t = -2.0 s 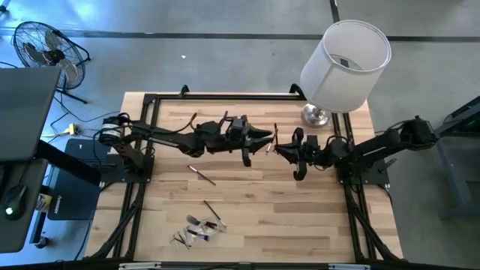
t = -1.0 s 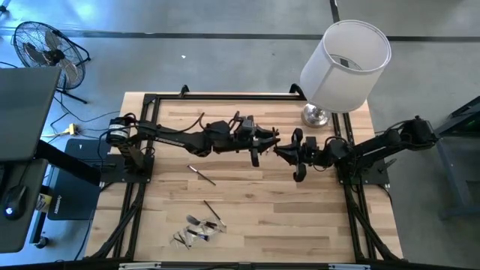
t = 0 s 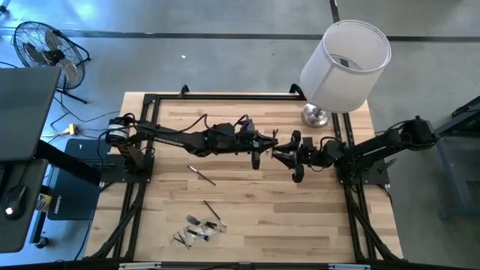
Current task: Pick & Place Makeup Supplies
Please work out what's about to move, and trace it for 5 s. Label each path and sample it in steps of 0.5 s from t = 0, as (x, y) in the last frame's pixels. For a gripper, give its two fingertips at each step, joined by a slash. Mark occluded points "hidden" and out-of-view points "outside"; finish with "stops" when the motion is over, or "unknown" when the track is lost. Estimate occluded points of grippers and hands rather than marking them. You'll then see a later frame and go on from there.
thin black makeup brush: (273, 143) (254, 165) (225, 197) (195, 228) (183, 241) stops
robot's left gripper: (278, 140)/(278, 141) (261, 164)/(261, 165) (221, 206)/(221, 207) (189, 233)/(189, 234) (179, 236)/(179, 237) (176, 238)/(175, 240) (179, 235)/(175, 240) (182, 208)/(182, 209) (211, 188)/(211, 188) (233, 167)/(233, 167) (240, 156)/(240, 156)
robot's right gripper: (272, 156)/(272, 150) (272, 166)/(271, 160) (261, 173)/(262, 172) (247, 187)/(247, 187) (247, 192)/(247, 192) (247, 192)/(247, 192) (247, 190)/(247, 190) (245, 180)/(245, 180) (251, 174)/(251, 174) (286, 168)/(286, 168) (293, 170)/(293, 170)

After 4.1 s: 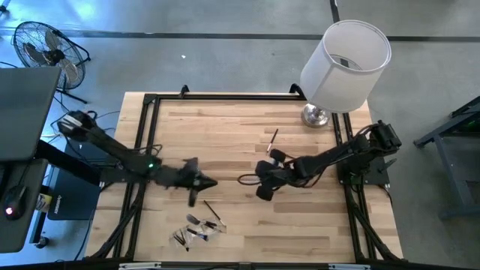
black makeup brush with silver ferrule: (288, 156) (288, 156) (288, 156) (288, 156) (288, 155) (281, 162) (269, 174) (265, 178) (264, 180) stops
robot's left gripper: (217, 184)/(217, 184) (235, 163)/(235, 163) (242, 152)/(242, 152) (247, 138)/(247, 138) (248, 147)/(248, 147) (248, 151)/(248, 151) (250, 161)/(250, 161) (252, 161)/(252, 161) (250, 171)/(250, 171) (249, 176)/(249, 176) (251, 177)/(251, 177)
robot's right gripper: (257, 173)/(257, 173) (287, 167)/(287, 167) (292, 170)/(292, 169) (286, 159)/(287, 156) (287, 159)/(290, 154) (284, 164)/(284, 163) (271, 177)/(271, 177) (268, 179)/(268, 179) stops

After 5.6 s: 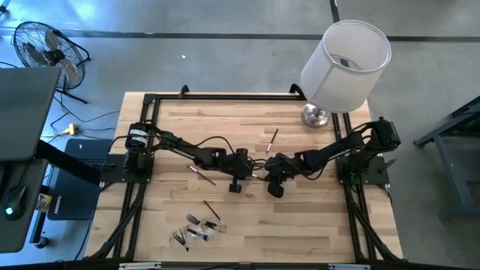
black makeup brush with silver ferrule: (259, 178) (259, 177) (256, 176) (256, 180) (259, 180) (259, 180) hidden (282, 167) (278, 166) (275, 165) (272, 166)
robot's left gripper: (250, 174)/(250, 174) (250, 175)/(250, 175) (250, 174)/(250, 174) (250, 172)/(250, 172) (249, 171)/(249, 171) (250, 173)/(249, 175) (258, 165)/(259, 171) (258, 161)/(260, 167) (251, 166)/(253, 172) stops
robot's right gripper: (266, 181)/(266, 180) (268, 175)/(269, 171) (267, 176)/(269, 166) (272, 182)/(273, 172) (276, 183)/(276, 179) (276, 178)/(276, 177) (293, 182)/(293, 181) (285, 179)/(285, 179) (278, 175)/(278, 175) (274, 175)/(274, 175) (271, 173)/(271, 172)

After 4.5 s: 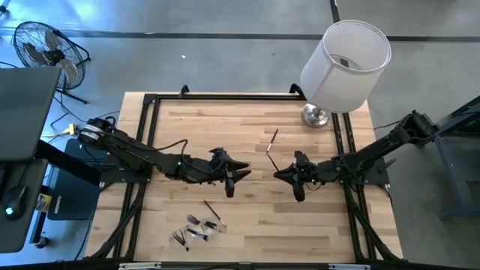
black makeup brush with silver ferrule: (275, 165) (272, 166) (269, 168) (267, 169) (268, 168) (270, 169) (270, 169) (269, 170) (269, 170) (269, 171) (262, 177)
robot's left gripper: (249, 165)/(251, 171) (252, 164)/(254, 170) (253, 162)/(254, 168) (253, 163)/(254, 170) (269, 171)/(270, 179) (270, 167)/(271, 175) (270, 166)/(272, 173) (273, 162)/(274, 169) (273, 162)/(274, 169) (273, 168)/(274, 170) (270, 170)/(271, 171)
robot's right gripper: (274, 175)/(274, 175) (271, 173)/(271, 172) (264, 175)/(264, 175) (263, 178)/(263, 178) (263, 176)/(263, 176) (263, 176)/(262, 176) (263, 177)/(262, 176) (262, 176)/(262, 176) (262, 176)/(262, 176) (262, 178)/(261, 177) (265, 183)/(264, 176)

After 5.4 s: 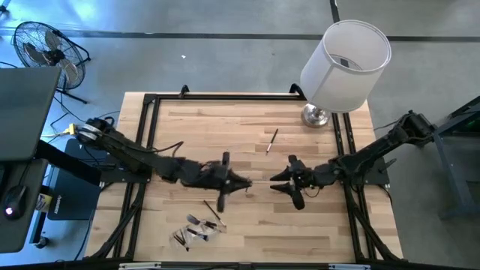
black makeup brush with silver ferrule: (247, 185) (211, 207) (192, 232) (194, 238) (196, 237) (198, 236) stops
robot's left gripper: (253, 184)/(253, 185) (219, 204)/(218, 205) (194, 234)/(193, 235) (196, 245)/(195, 245) (198, 243)/(198, 244) (198, 240)/(197, 242) (201, 233)/(201, 235) (201, 233)/(201, 235) (202, 231)/(199, 239) (198, 210)/(196, 219) (197, 178)/(198, 185)
robot's right gripper: (271, 188)/(270, 181) (267, 193)/(267, 193) (259, 210)/(259, 210) (263, 219)/(263, 219) (261, 218)/(261, 218) (259, 217)/(259, 217) (258, 215)/(258, 215) (258, 215)/(258, 215) (257, 214)/(257, 214) (253, 207)/(254, 207) (257, 196)/(257, 196)

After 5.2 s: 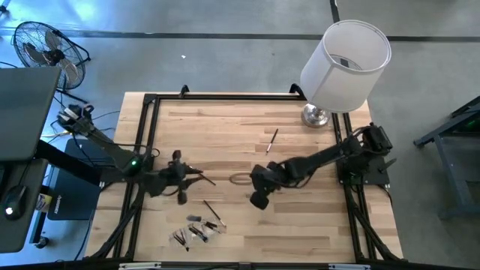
black makeup brush with silver ferrule: (272, 141) (272, 141) (272, 141) hidden hidden hidden hidden hidden (255, 161) (252, 162) (250, 163)
robot's left gripper: (203, 173)/(204, 178) (208, 161)/(208, 161) (208, 159)/(208, 159) (205, 156)/(205, 156) (202, 152)/(202, 152) (202, 147)/(202, 147) (203, 148)/(203, 149) (204, 148)/(204, 148) (210, 151)/(210, 151) (220, 153)/(220, 153) (228, 153)/(228, 159)
robot's right gripper: (256, 189)/(256, 189) (258, 169)/(258, 169) (264, 152)/(264, 152) (266, 151)/(266, 150) (265, 148)/(269, 147) (263, 150)/(269, 149) (269, 154)/(275, 152) (271, 160)/(271, 159) (265, 168)/(265, 168) (260, 168)/(260, 168) (255, 162)/(255, 162)

